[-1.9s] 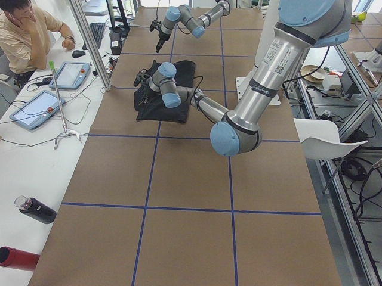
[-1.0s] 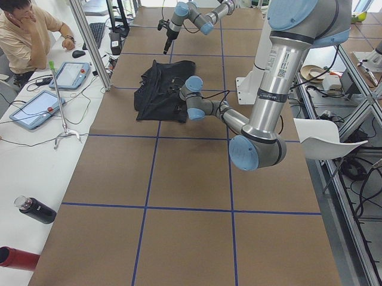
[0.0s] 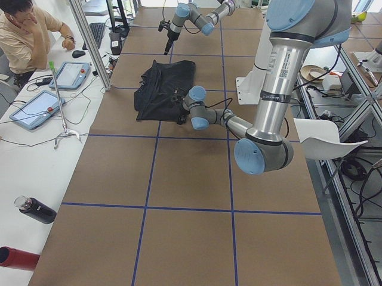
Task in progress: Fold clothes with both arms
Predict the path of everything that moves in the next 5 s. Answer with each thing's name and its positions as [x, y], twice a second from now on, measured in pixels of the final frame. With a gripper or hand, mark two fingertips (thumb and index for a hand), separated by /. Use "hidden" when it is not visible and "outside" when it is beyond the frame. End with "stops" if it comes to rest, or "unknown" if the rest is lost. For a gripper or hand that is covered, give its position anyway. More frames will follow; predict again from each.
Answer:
black garment: [165, 92] [165, 92] [166, 94] [167, 96] [168, 99] [161, 103] [154, 109] [152, 111] stops
hand on the left: [23, 23]/[15, 17] [23, 23]/[15, 17] [22, 23]/[15, 17] [22, 23]/[14, 17] [21, 23]/[14, 17] [24, 25]/[22, 18] [27, 27]/[32, 19] [25, 26]/[30, 19] [21, 25]/[22, 18] [18, 23]/[18, 16] [19, 21]/[22, 11]
robot's left gripper: [178, 122]/[182, 110] [178, 121]/[180, 113] [179, 120]/[181, 114] [183, 118]/[183, 118] [186, 123]/[186, 123] [155, 135]/[155, 135] [119, 136]/[119, 135] [111, 140]/[120, 132] [118, 140]/[129, 129] stops
robot's right gripper: [166, 55]/[168, 48] [166, 55]/[169, 48] [166, 56]/[169, 49] [166, 56]/[169, 49] [167, 57]/[170, 50] [169, 59]/[172, 52] [170, 59]/[173, 53] [170, 64]/[172, 57] [159, 77]/[163, 71] [156, 86]/[159, 80] [155, 88]/[158, 83]

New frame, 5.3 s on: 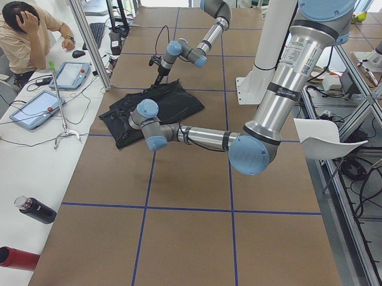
black garment: [152, 111] [152, 111] [152, 111] [157, 107] [167, 102] [174, 98] [177, 97] [180, 95] stops
hand on the left: [19, 21]/[22, 11] [18, 21]/[21, 12] [18, 22]/[20, 13] [19, 22]/[17, 17] [17, 24]/[13, 19] [15, 25]/[11, 19] stops
robot's right gripper: [155, 88]/[158, 84] [156, 88]/[158, 85] [157, 87]/[157, 87] [164, 82]/[164, 82] [185, 79]/[185, 79] [197, 76]/[197, 75] [200, 73]/[200, 72] [196, 76]/[197, 70] [190, 86]/[191, 78] [191, 85]/[191, 83] [191, 79]/[191, 79]

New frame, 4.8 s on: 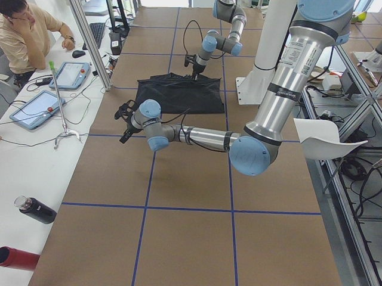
robot's left gripper: [122, 140]/[132, 128] [122, 140]/[132, 128] [123, 141]/[132, 129] [123, 141]/[132, 129] [123, 141]/[132, 129] [123, 141]/[132, 129] [124, 141]/[133, 128] [126, 140]/[134, 127] [137, 129]/[144, 116] [170, 113]/[173, 99] [202, 100]/[203, 87]
robot's right gripper: [191, 83]/[191, 83] [193, 73]/[193, 73] [194, 73]/[193, 71] [199, 76]/[199, 69] [210, 80]/[209, 73] [212, 78]/[212, 76] [210, 73]/[210, 73] [213, 73]/[213, 72] [206, 70]/[206, 63] [200, 61]/[200, 54] [201, 58]/[201, 51]

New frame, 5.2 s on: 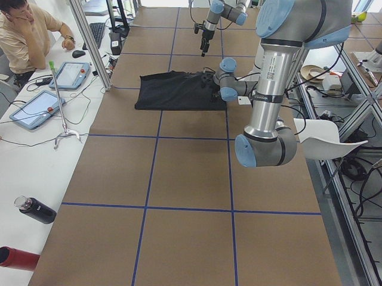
robot's left gripper: [210, 101]/[210, 88] [215, 109]/[215, 97] [220, 110]/[220, 99] [223, 110]/[222, 100] [223, 109]/[222, 102] [223, 109]/[222, 103] [223, 109]/[223, 103] [224, 107]/[223, 106] [223, 104]/[223, 103] stops
robot's right gripper: [202, 57]/[201, 50] [203, 56]/[202, 50] [203, 56]/[201, 50] [203, 56]/[201, 50] [203, 56]/[201, 50] [203, 56]/[201, 50] [203, 56]/[201, 50] [203, 57]/[201, 50] [202, 58]/[201, 52] [201, 69]/[202, 64] [201, 74]/[202, 68]

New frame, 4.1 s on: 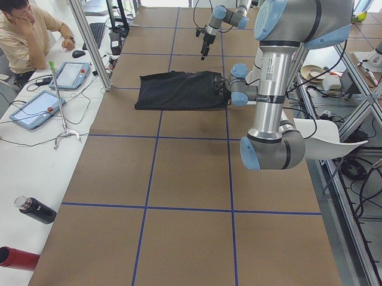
black garment: [181, 91] [181, 91] [181, 91] [181, 91] [181, 91] [181, 91] [185, 90] [190, 88] [196, 86] [193, 86] [188, 88]
robot's left gripper: [223, 103]/[223, 103] [223, 103]/[223, 103] [224, 103]/[224, 103] [224, 103]/[224, 103] [224, 103]/[224, 103] [224, 103]/[224, 103] [224, 102]/[224, 102] [227, 93]/[227, 93] [236, 81]/[236, 81] [224, 83]/[224, 83] [199, 83]/[199, 83]
robot's right gripper: [202, 59]/[201, 53] [201, 71]/[202, 65] [201, 74]/[202, 69] [201, 75]/[202, 72] [202, 75]/[202, 73] [202, 74]/[202, 73] [202, 74]/[202, 73] [209, 69]/[209, 69] [219, 61]/[219, 61] [208, 64]/[208, 64] [197, 65]/[197, 65]

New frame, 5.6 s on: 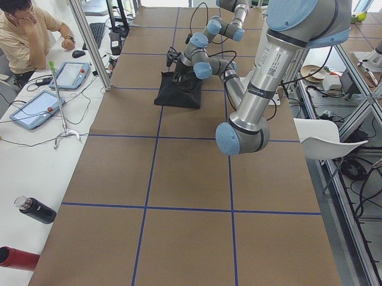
robot's left gripper: [173, 83]/[173, 83] [165, 89]/[165, 89] [159, 94]/[159, 94] [155, 97]/[155, 97] [154, 95]/[155, 89] [158, 98]/[162, 87] stops
robot's right gripper: [187, 65]/[188, 65] [184, 66]/[184, 66] [182, 67]/[182, 67] [179, 70]/[181, 66] [174, 68]/[176, 60] [175, 68]/[178, 61] [185, 72]/[186, 64] [183, 68]/[183, 66] [172, 64]/[172, 64] [161, 74]/[161, 71] [158, 70]/[160, 62]

